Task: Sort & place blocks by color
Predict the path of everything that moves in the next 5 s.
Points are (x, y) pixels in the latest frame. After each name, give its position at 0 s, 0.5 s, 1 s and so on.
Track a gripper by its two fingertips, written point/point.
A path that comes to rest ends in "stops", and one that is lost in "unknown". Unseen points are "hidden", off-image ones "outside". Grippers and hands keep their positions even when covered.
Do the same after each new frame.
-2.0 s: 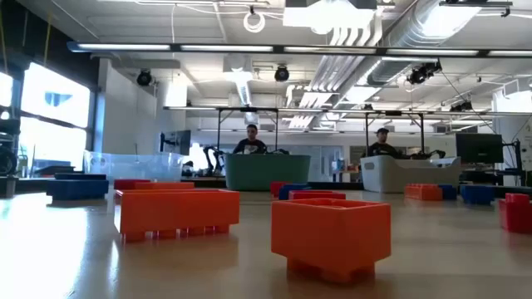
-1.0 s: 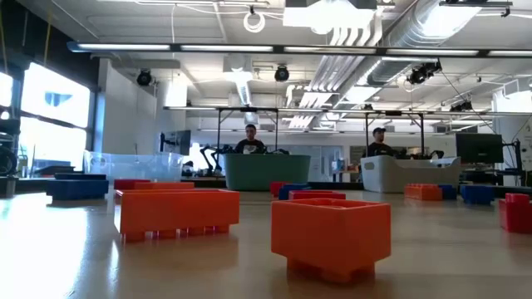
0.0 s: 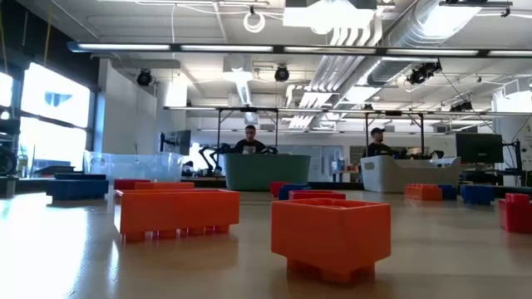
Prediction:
robot's left gripper: outside outside outside (195, 11)/outside (203, 54)/(216, 43) (228, 32)/(238, 13) (219, 72)/(233, 58) (218, 103)/(233, 90) (189, 126)/(210, 116) (173, 157)/(196, 154) (158, 188)/(181, 191)

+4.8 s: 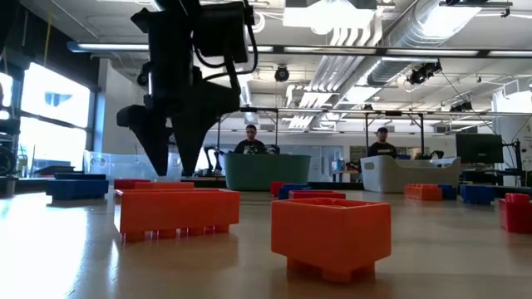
orange block: (164, 192) (163, 191) (162, 188) (168, 147) (174, 105) (161, 122) (147, 138) (149, 157) (155, 177) stops
robot's left gripper: (164, 177)/(187, 177) (156, 199)/(176, 203) (164, 193)/(170, 194) (195, 121)/(200, 119) (173, 109)/(180, 109) (148, 128)/(156, 129) (146, 142)/(156, 144) (146, 143)/(159, 145) (168, 130)/(181, 129) (201, 98)/(211, 94) (208, 93)/(216, 89)

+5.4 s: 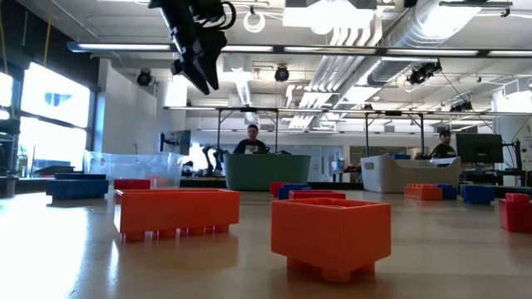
blue block: (477, 194) (477, 194) (477, 194) (477, 194) (477, 194) (477, 194) (484, 195) (483, 186) (436, 141) (399, 110) (403, 135)
robot's left gripper: (208, 93)/(216, 89) (208, 93)/(216, 90) (208, 93)/(216, 90) (208, 93)/(215, 90) (208, 93)/(215, 90) (208, 93)/(216, 90) (209, 93)/(216, 89) (213, 91)/(221, 87) (212, 91)/(222, 87) (221, 87)/(230, 81) (228, 81)/(237, 74)
robot's right gripper: outside outside (388, 35)/(405, 46) (428, 97)/(457, 100) (451, 147)/(486, 149) (461, 177)/(499, 182) (472, 196)/(513, 202) (482, 196)/(501, 198) (421, 142)/(434, 144) (397, 106)/(406, 106) (402, 139)/(409, 138)

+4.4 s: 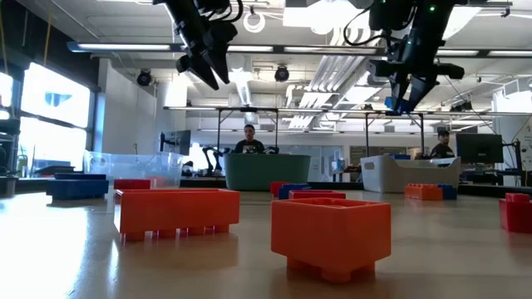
blue block: (398, 105) (402, 130) (406, 154) hidden hidden hidden hidden hidden hidden hidden hidden
robot's left gripper: (219, 88)/(228, 83) (228, 81)/(237, 74) (226, 81)/(235, 76) (208, 88)/(217, 85) (174, 96)/(183, 95) (163, 97)/(160, 95) (159, 106)/(144, 102) (173, 119)/(158, 118) (174, 132)/(157, 128) (139, 155)/(116, 152) (148, 166)/(124, 165)
robot's right gripper: (396, 109)/(406, 109) (406, 131)/(414, 130) (399, 167)/(406, 166) (394, 158)/(408, 156) (392, 124)/(407, 124) (390, 115)/(405, 117) (386, 114)/(400, 116) stops

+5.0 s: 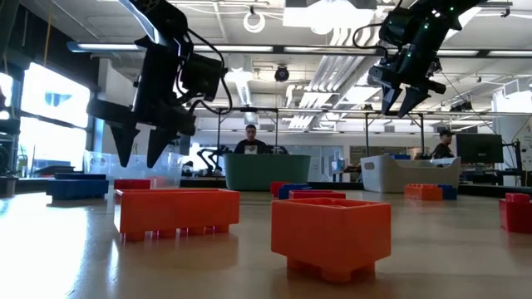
red block: (132, 189) (132, 189) (148, 179) (188, 154) (233, 124) (258, 113) (258, 135) hidden hidden hidden hidden
robot's left gripper: (148, 166)/(124, 165) (141, 182)/(118, 181) (135, 186)/(124, 186) (157, 174)/(150, 175) (242, 121)/(241, 124) (256, 118)/(258, 120) (257, 135)/(260, 139) (256, 125)/(260, 130) (237, 85)/(244, 83) (218, 75)/(226, 69) (218, 75)/(226, 68)
robot's right gripper: (384, 114)/(399, 117) (384, 114)/(399, 117) (384, 114)/(399, 117) (377, 104)/(392, 110) (366, 82)/(380, 92) (361, 74)/(376, 86) (359, 69)/(374, 82) (352, 60)/(363, 75) (317, 63)/(317, 71) (295, 106)/(286, 107) (301, 155)/(282, 148)

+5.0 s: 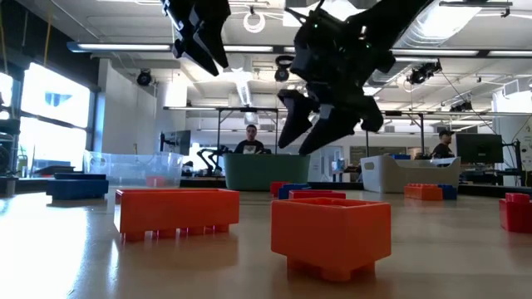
blue block: (295, 194) (295, 194) (294, 194) (293, 194) (321, 161) (359, 123) (390, 130) (405, 152) hidden hidden hidden
robot's left gripper: (218, 75)/(226, 68) (218, 75)/(226, 68) (218, 75)/(226, 69) (218, 75)/(226, 69) (218, 75)/(226, 69) (218, 75)/(226, 68) (218, 75)/(227, 67) (214, 77)/(225, 68) (178, 88)/(194, 84) (135, 103)/(151, 101) (93, 136)/(107, 140)
robot's right gripper: (301, 155)/(282, 148) (308, 186)/(284, 176) (307, 200)/(283, 190) (303, 202)/(293, 198) (318, 164)/(317, 163) (344, 111)/(348, 109) (393, 131)/(401, 129) (408, 163)/(416, 160) (407, 166)/(419, 161) (400, 145)/(413, 144) (392, 134)/(404, 133)

